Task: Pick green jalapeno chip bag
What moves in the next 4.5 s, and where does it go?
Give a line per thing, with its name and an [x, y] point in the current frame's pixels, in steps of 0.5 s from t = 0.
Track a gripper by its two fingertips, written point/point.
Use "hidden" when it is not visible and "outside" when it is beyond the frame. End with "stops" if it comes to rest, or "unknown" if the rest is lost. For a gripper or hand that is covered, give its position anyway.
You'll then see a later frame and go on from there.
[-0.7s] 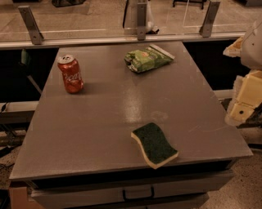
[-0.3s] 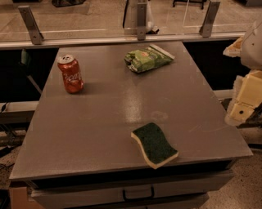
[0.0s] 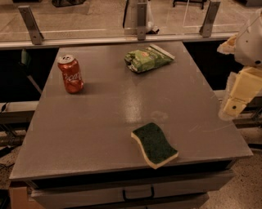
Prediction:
green jalapeno chip bag: [149, 58] [149, 58] [149, 58] [149, 58] [149, 58] [148, 58] [146, 58] [144, 55] [141, 51] [140, 48]
robot gripper: [224, 117]/[219, 50] [196, 101]/[196, 44] [172, 89]/[178, 41] [151, 78]/[161, 39] [141, 76]/[152, 45] [138, 76]/[148, 52] [140, 73]/[147, 54] [142, 65]/[146, 50] [145, 57]/[146, 45] [147, 51]/[146, 42]

